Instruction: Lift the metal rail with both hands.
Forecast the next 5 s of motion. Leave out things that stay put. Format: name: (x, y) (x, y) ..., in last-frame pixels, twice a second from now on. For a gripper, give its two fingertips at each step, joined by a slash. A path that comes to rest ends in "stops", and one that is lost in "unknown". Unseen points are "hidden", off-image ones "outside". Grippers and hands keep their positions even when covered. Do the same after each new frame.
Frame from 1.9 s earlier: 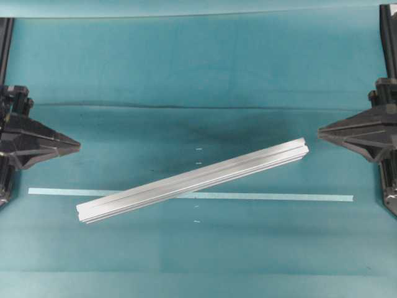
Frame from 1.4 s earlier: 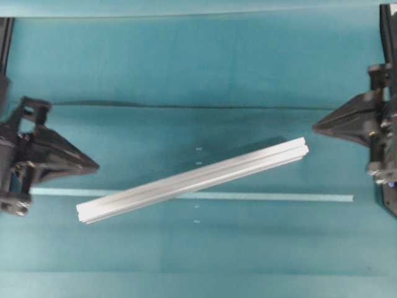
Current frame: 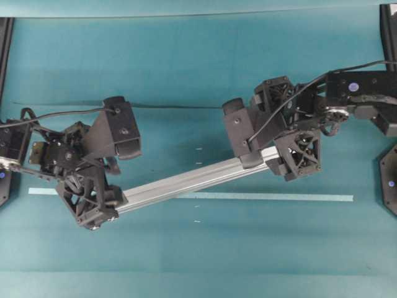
silver metal rail: (193, 180) (193, 180) (193, 180) (193, 180) (193, 180) (193, 180) (193, 179) (193, 178) (192, 174) (190, 162) (192, 147)
robot's left gripper: (132, 174)/(139, 205) (136, 175)/(147, 216) (140, 168)/(152, 207) (143, 175)/(155, 212) (138, 177)/(149, 213) (139, 179)/(149, 214) (139, 181)/(149, 213) (143, 190)/(147, 205) (141, 187)/(145, 202) (129, 166)/(135, 182) (123, 148)/(128, 166)
robot's right gripper: (267, 168)/(251, 128) (260, 170)/(244, 133) (260, 175)/(245, 139) (263, 178)/(248, 143) (264, 182)/(250, 148) (265, 182)/(251, 148) (263, 179)/(251, 151) (263, 173)/(257, 157) (265, 172)/(258, 156) (268, 161)/(263, 143) (277, 156)/(274, 137)

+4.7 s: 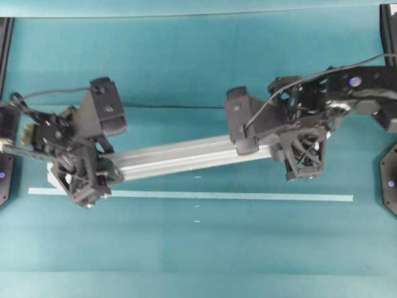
silver metal rail: (189, 156) (193, 142) (199, 133) (204, 130) (208, 138) (205, 151) (200, 164) (199, 171) (198, 177) (197, 180) (197, 181)
robot's left gripper: (125, 160)/(131, 177) (123, 141)/(128, 160) (119, 126)/(124, 147) (121, 118)/(125, 141) (131, 126)/(134, 149) (143, 146)/(145, 165) (145, 158)/(148, 175) (140, 165)/(142, 181) (144, 169)/(146, 185) (145, 172)/(147, 188) (148, 173)/(150, 189)
robot's right gripper: (272, 158)/(268, 139) (284, 155)/(282, 136) (300, 150)/(301, 127) (303, 152)/(305, 129) (300, 158)/(302, 136) (282, 171)/(284, 152) (271, 179)/(273, 162) (263, 184)/(263, 168) (265, 190)/(265, 175) (264, 195)/(264, 179) (264, 195)/(264, 179)

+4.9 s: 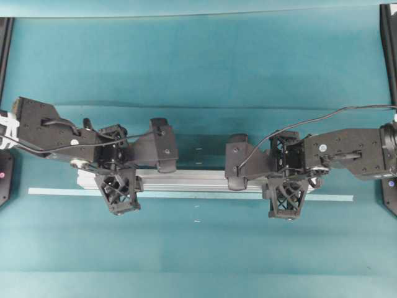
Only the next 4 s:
robot's left gripper: (146, 173)/(148, 189) (149, 174)/(151, 190) (151, 175)/(152, 190) (151, 168)/(155, 203) (150, 164)/(153, 200) (145, 147)/(144, 188) (132, 136)/(129, 180) (111, 127)/(107, 173) (91, 116)/(86, 165)
robot's right gripper: (264, 195)/(264, 180) (264, 193)/(264, 178) (263, 193)/(263, 178) (262, 204)/(264, 168) (258, 194)/(261, 157) (262, 177)/(265, 136) (285, 167)/(287, 122) (308, 163)/(308, 116) (317, 163)/(315, 115)

